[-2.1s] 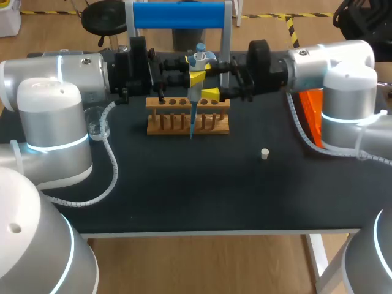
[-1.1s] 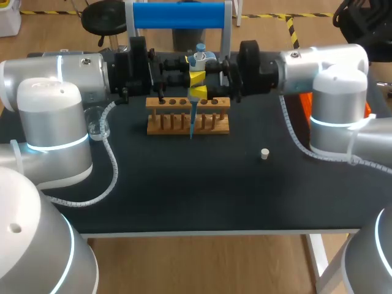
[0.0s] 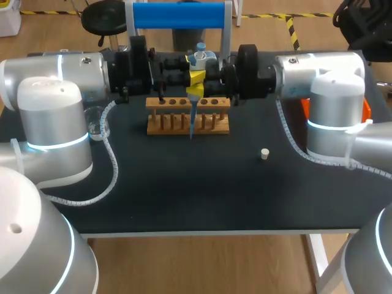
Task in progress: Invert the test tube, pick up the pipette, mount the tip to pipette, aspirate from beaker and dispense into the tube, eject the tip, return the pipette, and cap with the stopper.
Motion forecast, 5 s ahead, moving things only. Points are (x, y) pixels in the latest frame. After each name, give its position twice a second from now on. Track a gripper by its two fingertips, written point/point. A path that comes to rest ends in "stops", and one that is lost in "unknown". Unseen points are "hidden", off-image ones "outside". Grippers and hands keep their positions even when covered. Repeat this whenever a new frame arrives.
blue and white pipette: (197, 80) (206, 76) (233, 68) (259, 63) (270, 61) (280, 58) (312, 47) (351, 35) (364, 37) (376, 38) (377, 37)
translucent pipette tip: (192, 131) (201, 129) (226, 119) (248, 113) (258, 112) (267, 109) (297, 97) (331, 86) (341, 87) (350, 88) (352, 88)
robot's left gripper: (203, 64)/(205, 71) (201, 57)/(208, 80) stops
robot's right gripper: (184, 87)/(182, 80) (191, 86)/(189, 79) (222, 77)/(219, 70) (257, 70)/(253, 63) (263, 69)/(260, 62) (264, 69)/(261, 62) (302, 57)/(298, 49) (344, 43)/(340, 36) (361, 42)/(357, 36) (367, 45)/(363, 38) (368, 44)/(363, 38)

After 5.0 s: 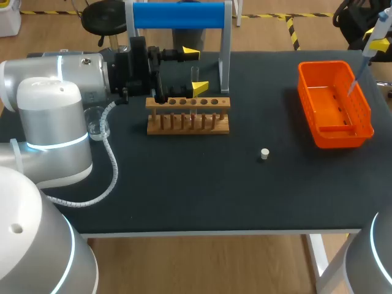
robot's left gripper: (200, 55)/(208, 82) (200, 55)/(208, 82) (200, 55)/(208, 82) (205, 42)/(215, 68) (239, 23)/(251, 47) (275, 13)/(286, 36) (283, 20)/(286, 26) (303, 17)/(303, 17) (338, 13)/(338, 13) (362, 7)/(362, 7) (378, 5)/(378, 5)

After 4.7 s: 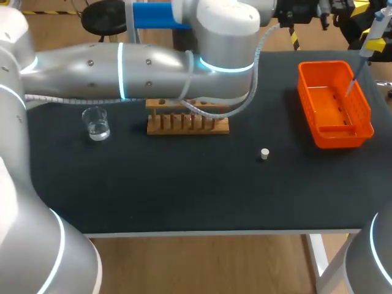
translucent pipette tip: (350, 88) (350, 88) (350, 88) (350, 88) (350, 88) (350, 88) (350, 89) (351, 90) (350, 91) (343, 103) (336, 118)
robot's left gripper: (369, 4)/(369, 4) (382, 3)/(382, 3) (386, 3)/(386, 3) (387, 4)/(387, 4) (386, 6)/(386, 6) (385, 7)/(385, 7) (386, 9)/(386, 9) (384, 11)/(384, 11) (384, 14)/(384, 14) (383, 16)/(383, 16) (386, 2)/(386, 2)

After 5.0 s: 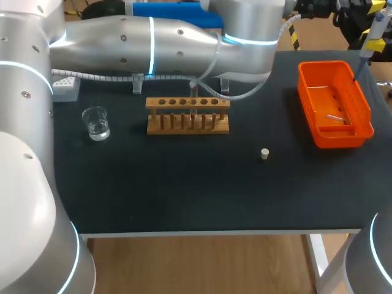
blue and white pipette: (374, 37) (374, 37) (374, 37) (374, 37) (374, 37) (374, 37) (374, 37) (374, 37) (371, 37) (350, 42) (310, 59)
robot's left gripper: (386, 2)/(386, 2) outside/(383, 1) outside/(341, 15) (278, 22)/(287, 41) (235, 46)/(242, 70) (204, 53)/(210, 77) (195, 55)/(201, 78) stops
robot's right gripper: (364, 43)/(360, 37) (364, 43)/(360, 37) (364, 43)/(360, 37) (364, 43)/(360, 37) (364, 43)/(360, 37) (364, 43)/(360, 37) (364, 43)/(360, 37) (364, 43)/(360, 37) (363, 45)/(359, 38) (341, 50)/(337, 43) (296, 70)/(292, 63)

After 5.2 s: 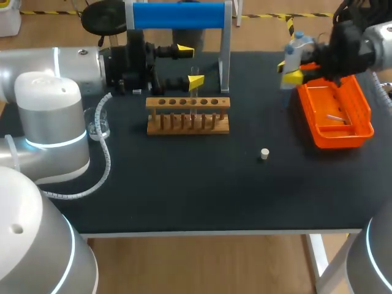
blue and white pipette: (292, 67) (260, 75) (241, 78) (232, 78) (221, 76) (209, 73) (202, 70) stops
robot's left gripper: (195, 53)/(203, 76) (195, 53)/(203, 76) (197, 50)/(205, 74) (199, 49)/(208, 74) (199, 49)/(207, 74) (199, 49)/(207, 74) (199, 49)/(207, 74) (200, 51)/(206, 72) (202, 57)/(204, 64) stops
robot's right gripper: (279, 78)/(275, 71) (245, 86)/(243, 79) (229, 88)/(227, 81) (218, 86)/(217, 79) (207, 85)/(206, 78) (196, 81)/(196, 73) (188, 78)/(187, 71) (186, 77)/(186, 70) (186, 78)/(186, 71) (186, 81)/(186, 68) (205, 81)/(206, 56)

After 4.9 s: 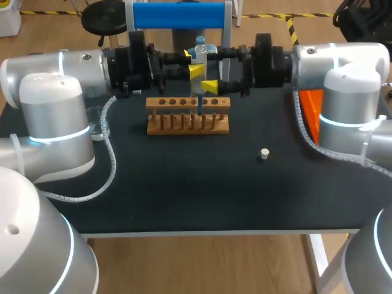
blue and white pipette: (200, 72) (200, 72) (200, 72) (200, 72) (200, 72) (200, 72) (200, 72) (200, 72) (200, 72) (200, 72) (174, 61)
robot's left gripper: (202, 58)/(204, 65) (202, 58)/(204, 65) (202, 58)/(204, 65) (202, 58)/(204, 65) (202, 58)/(204, 65) (202, 58)/(204, 65) (202, 58)/(204, 65) (202, 58)/(204, 65) (202, 58)/(204, 65) (202, 58)/(204, 65) (180, 50)/(183, 57)
robot's right gripper: (198, 83)/(198, 58) (236, 66)/(241, 43) (235, 47)/(244, 26) (226, 33)/(236, 12) (214, 30)/(225, 10) (208, 31)/(218, 13) (204, 32)/(215, 15) (201, 33)/(212, 15) stops

